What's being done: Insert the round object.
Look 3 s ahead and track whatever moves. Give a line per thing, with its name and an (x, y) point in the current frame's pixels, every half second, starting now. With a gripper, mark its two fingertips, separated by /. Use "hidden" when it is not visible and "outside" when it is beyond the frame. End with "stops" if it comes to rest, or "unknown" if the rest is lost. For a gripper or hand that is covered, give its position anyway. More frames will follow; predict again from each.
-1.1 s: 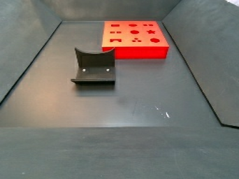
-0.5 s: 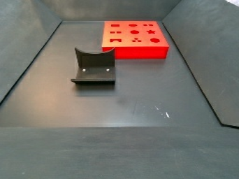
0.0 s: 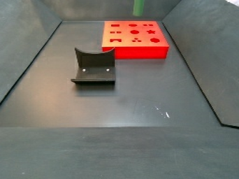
green cylinder: (140, 0) (138, 6) (136, 9) (136, 13) (135, 17) (137, 22) (134, 28)
robot gripper: outside (133, 2)/(145, 3) (131, 5)/(143, 6) (130, 9)/(142, 10) (130, 13)/(141, 14) (132, 18)/(143, 18) (129, 24)/(140, 25)

